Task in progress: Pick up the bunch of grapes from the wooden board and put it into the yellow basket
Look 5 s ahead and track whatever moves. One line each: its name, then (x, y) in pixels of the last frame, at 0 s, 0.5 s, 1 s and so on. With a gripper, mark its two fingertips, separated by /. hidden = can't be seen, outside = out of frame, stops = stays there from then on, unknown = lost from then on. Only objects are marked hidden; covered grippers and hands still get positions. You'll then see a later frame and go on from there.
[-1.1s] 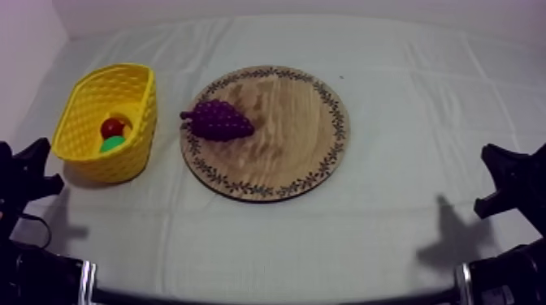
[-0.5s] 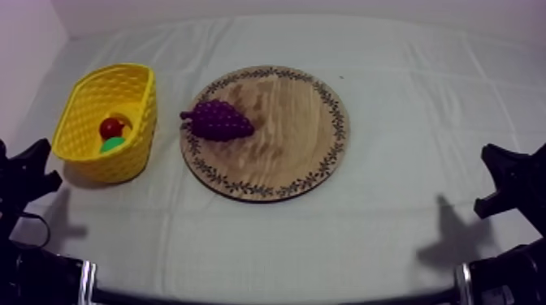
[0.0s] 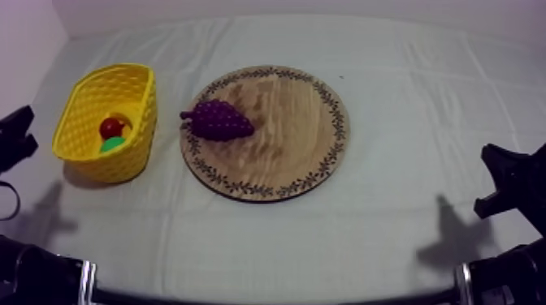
robot's left gripper: (34, 115)/(34, 115) (18, 46)/(18, 46) outside outside (193, 40)/(193, 40) (180, 43)/(196, 74) (176, 55)/(193, 103) (195, 85)/(206, 132) (209, 101)/(217, 143) (216, 108)/(223, 143) (214, 106)/(220, 136)

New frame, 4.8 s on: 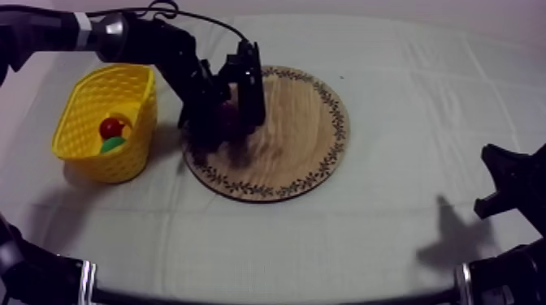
purple grape bunch: (218, 122) (211, 95) (171, 44) (126, 14) (114, 56) (105, 96) (110, 118) (115, 124) stops
small red toy fruit: (112, 129) (112, 129) (112, 129) (112, 129) (112, 129) (112, 129) hidden (102, 120) stops
green toy fruit: (113, 149) (113, 149) (113, 149) (113, 149) (113, 149) (113, 149) (111, 150) (100, 152) (96, 153) stops
robot's left gripper: (216, 110)/(222, 141) (206, 85)/(213, 116) (159, 36)/(176, 68) outside/(146, 7) (95, 65)/(127, 72) (92, 99)/(123, 106) (79, 98)/(125, 105) (71, 68)/(106, 66) (64, 53)/(67, 52) (43, 98)/(43, 98) (50, 141)/(50, 141)

